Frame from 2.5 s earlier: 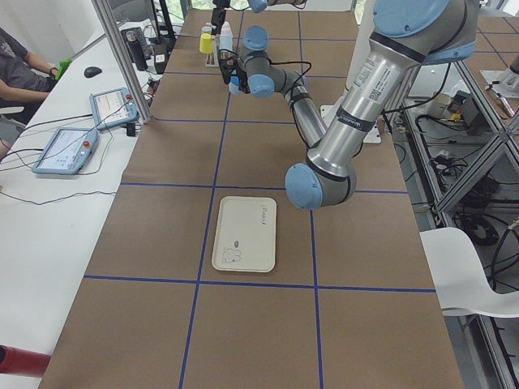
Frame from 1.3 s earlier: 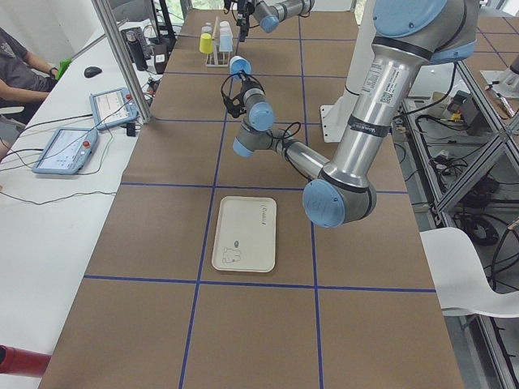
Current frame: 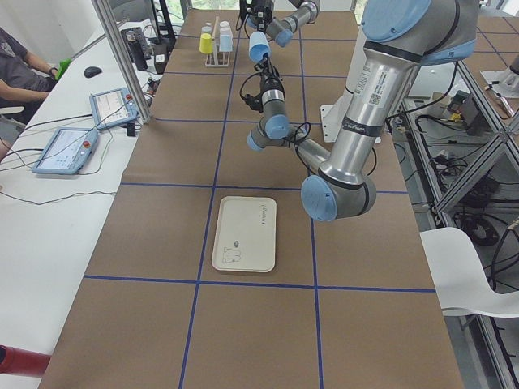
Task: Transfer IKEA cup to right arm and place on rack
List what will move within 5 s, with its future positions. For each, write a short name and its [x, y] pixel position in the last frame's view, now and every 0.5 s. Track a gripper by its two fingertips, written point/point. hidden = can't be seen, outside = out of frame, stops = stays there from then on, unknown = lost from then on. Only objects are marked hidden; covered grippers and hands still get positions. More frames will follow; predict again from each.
light blue cup: [259, 46] [260, 46] [261, 45] [262, 45] [260, 42] [257, 40] [252, 37] [224, 30] [205, 23] [199, 17] [194, 12]
robot's left gripper: [266, 55]/[266, 55] [270, 54]/[270, 54] [270, 53]/[269, 52] [270, 53]/[269, 52] [269, 51]/[269, 50] [273, 53]/[266, 48] [271, 70]/[258, 57] [249, 96]/[240, 80] [221, 127]/[218, 106] [192, 151]/[192, 128] [183, 163]/[185, 139]
robot's right gripper: [259, 24]/[259, 45] [261, 24]/[261, 45] [261, 26]/[262, 47] [262, 28]/[263, 48] [263, 31]/[263, 48] [263, 32]/[263, 47] [253, 26]/[254, 41] [224, 27]/[224, 36] [205, 20]/[206, 21] [199, 15]/[201, 11] [197, 14]/[199, 9]

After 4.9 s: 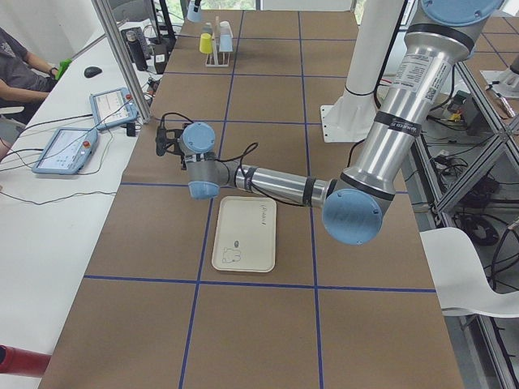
light blue cup: [194, 11] [198, 13] [201, 15] [204, 17] [205, 19] [206, 23] [206, 26] stops
robot's left gripper: [184, 161]/[185, 136] [184, 168]/[186, 144] [185, 168]/[186, 144] [185, 167]/[186, 142] [186, 166]/[188, 142] [187, 166]/[189, 142] [187, 165]/[188, 141] [181, 178]/[184, 153] [163, 215]/[174, 191] [158, 262]/[176, 239] [187, 272]/[202, 246]
robot's right gripper: [197, 13]/[198, 8] [201, 15]/[203, 11] [204, 15]/[206, 11] [205, 17]/[208, 13] [207, 19]/[209, 15] [209, 23]/[211, 19] [209, 24]/[211, 18] [207, 13]/[210, 7] [227, 9]/[229, 4] [238, 12]/[238, 6] [248, 10]/[249, 3]

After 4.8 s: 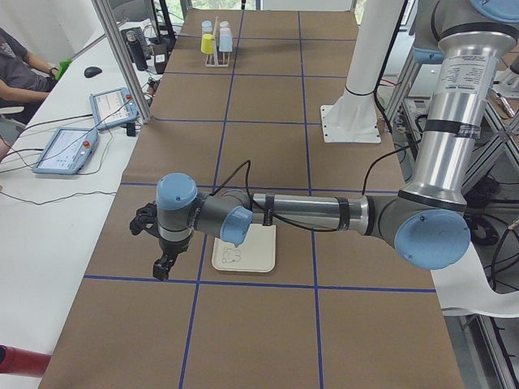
robot's left gripper: [167, 276]/[185, 251] [198, 264]/[212, 238] [203, 255]/[213, 228] [205, 250]/[215, 223] [205, 248]/[214, 221] [210, 249]/[220, 223] [217, 262]/[226, 235] [224, 263]/[231, 235] [225, 256]/[231, 228] [224, 251]/[231, 224] [224, 249]/[231, 222]
robot's right gripper: [244, 11]/[244, 5] [249, 10]/[250, 4] [249, 10]/[250, 4] [253, 10]/[254, 4] [256, 11]/[257, 4] [256, 12]/[257, 6] [257, 17]/[259, 10] stops

